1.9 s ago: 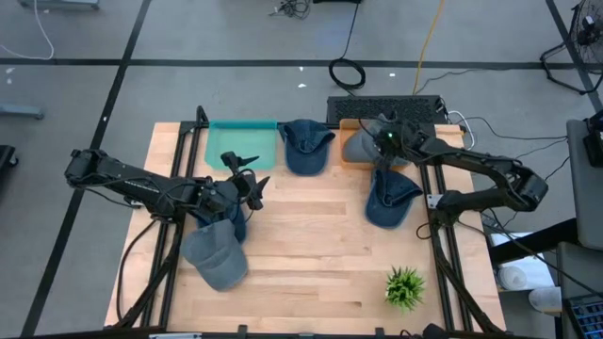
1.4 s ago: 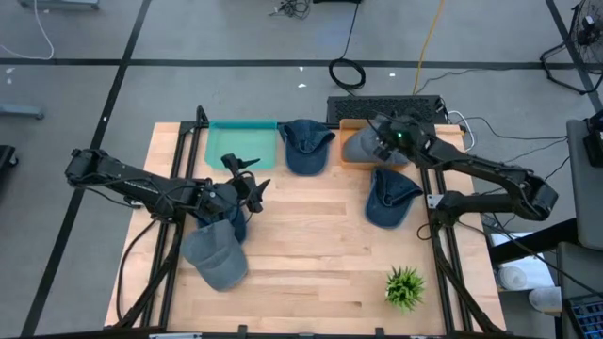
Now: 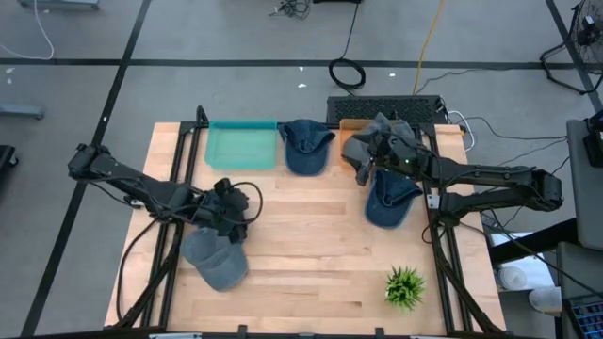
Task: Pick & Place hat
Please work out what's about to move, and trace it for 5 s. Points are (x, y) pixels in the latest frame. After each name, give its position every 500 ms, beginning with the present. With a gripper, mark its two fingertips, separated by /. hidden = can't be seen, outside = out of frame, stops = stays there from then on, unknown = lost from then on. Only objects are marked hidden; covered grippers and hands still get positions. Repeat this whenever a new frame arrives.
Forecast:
grey baseball cap: (215, 254) (215, 254) (215, 254) (215, 254) (217, 253) (218, 251) (222, 248) (239, 240) (251, 217) (263, 193) (273, 172)
robot's left gripper: (249, 200)/(255, 219) (235, 232)/(239, 247) (209, 258)/(216, 270) (204, 259)/(211, 273) (207, 250)/(214, 264) (207, 257)/(211, 265) (219, 257)/(219, 257) (235, 246)/(235, 246) (250, 212)/(250, 212) (254, 196)/(254, 196) (259, 179)/(259, 179)
robot's right gripper: (342, 155)/(352, 137) (342, 163)/(350, 145) (340, 170)/(347, 151) (340, 170)/(347, 151) (341, 171)/(348, 152) (345, 180)/(351, 161) (344, 178)/(350, 160) (339, 187)/(344, 170) (341, 199)/(338, 185) (341, 199)/(338, 184) (339, 186)/(338, 170)

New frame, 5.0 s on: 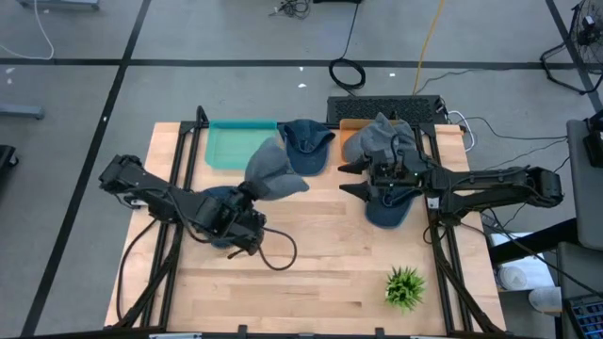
grey baseball cap: (273, 172) (287, 161) (305, 176) (310, 177) (312, 178) (315, 181) (333, 202) (332, 197) (336, 176) (351, 158) (366, 139)
robot's left gripper: (259, 179)/(259, 179) (275, 168)/(275, 168) (294, 181)/(294, 181) (299, 182)/(299, 182) (299, 182)/(299, 182) (299, 181)/(299, 181) (304, 178)/(301, 180) (304, 186)/(301, 201) (288, 179)/(290, 205) (275, 162)/(279, 185) (257, 159)/(261, 183)
robot's right gripper: (339, 186)/(338, 170) (337, 176)/(341, 157) (338, 171)/(342, 154) (331, 181)/(332, 165) (328, 181)/(328, 174) (332, 185)/(332, 185) (337, 191)/(337, 191) (342, 186)/(342, 186) (338, 167)/(338, 167) (346, 150)/(346, 150) (363, 124)/(363, 124)

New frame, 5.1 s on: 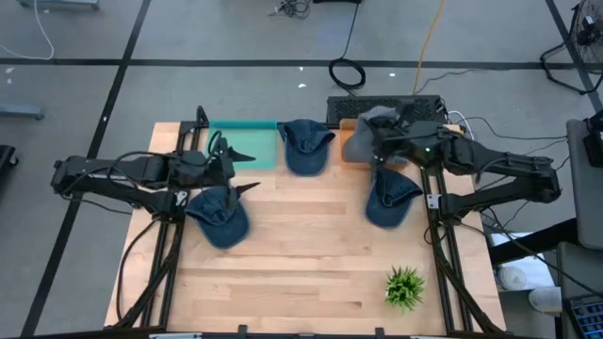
robot's right gripper: (365, 119)/(365, 119) (363, 112)/(363, 112) (360, 111)/(360, 111) (358, 119)/(358, 119) (369, 119)/(369, 117) (369, 125)/(372, 119) (380, 120)/(388, 109) (372, 112)/(384, 102) (365, 111)/(375, 102) (357, 137)/(364, 128) (356, 126)/(364, 116)

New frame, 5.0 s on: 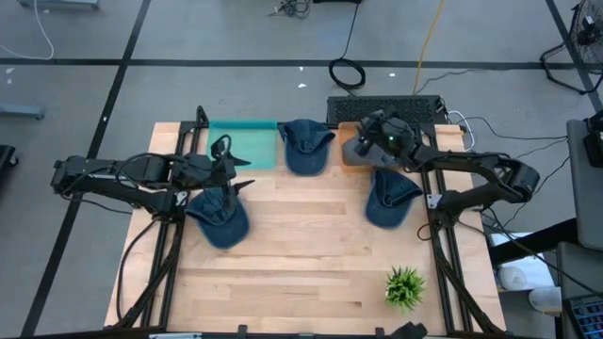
robot's left gripper: (251, 163)/(255, 180) (250, 164)/(254, 181) (250, 164)/(254, 181) (250, 164)/(254, 181) (249, 163)/(254, 181) (249, 163)/(255, 182) (249, 163)/(255, 182) (250, 166)/(255, 185) (250, 167)/(255, 185) (248, 168)/(253, 186) (249, 175)/(252, 194)
robot's right gripper: (356, 126)/(364, 116) (347, 135)/(355, 125) (351, 140)/(358, 131) (347, 134)/(355, 125) (351, 158)/(360, 147) (362, 183)/(379, 169) (358, 191)/(376, 178) (345, 222)/(359, 206) (342, 198)/(362, 182) (345, 164)/(359, 152) (331, 193)/(332, 176)

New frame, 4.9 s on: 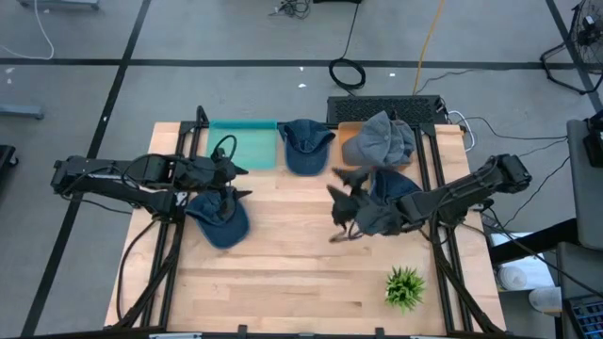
dark blue baseball cap: (391, 198) (391, 198) (391, 198) (391, 198) (390, 198) (386, 198) (373, 196) (350, 193) (329, 190) (317, 191) (304, 191)
robot's left gripper: (249, 173)/(253, 192) (249, 177)/(252, 195) (249, 177)/(252, 195) (248, 178)/(249, 196) (245, 179)/(247, 197) (242, 180)/(244, 198) (241, 180)/(243, 198) (243, 181)/(244, 197) (243, 191)/(243, 206) (245, 190)/(245, 206) (248, 192)/(245, 209)
robot's right gripper: (328, 183)/(333, 167) (334, 199)/(345, 184) (340, 214)/(354, 206) (357, 197)/(374, 194) (365, 202)/(382, 199) (369, 208)/(377, 206) (371, 232)/(371, 232) (362, 224)/(362, 224) (347, 209)/(348, 209) (329, 205)/(329, 205) (328, 210)/(328, 210)

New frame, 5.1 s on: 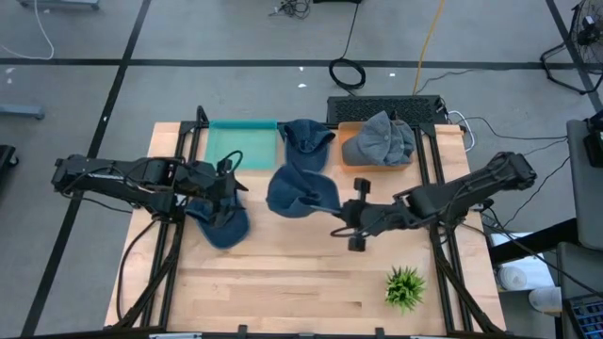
dark blue baseball cap: (301, 191) (304, 201) (298, 208) (294, 212) (293, 217) (292, 221) (289, 224) (285, 227) (284, 225) (279, 223) (274, 226)
robot's left gripper: (249, 190)/(246, 208) (261, 178)/(258, 205) (264, 194)/(257, 223) (268, 210)/(258, 238) (268, 219)/(258, 246) (276, 222)/(267, 249) (275, 209)/(273, 236) (274, 220)/(270, 241) (271, 228)/(270, 234) (261, 222)/(261, 223) (248, 219)/(248, 219)
robot's right gripper: (333, 212)/(333, 212) (342, 220)/(342, 220) (336, 223)/(336, 223) (334, 225)/(334, 225) (331, 225)/(331, 225) (330, 226)/(330, 226) (330, 232)/(330, 232) (327, 231)/(327, 231) (327, 233)/(327, 233) (324, 209)/(324, 202) (307, 215)/(306, 189)

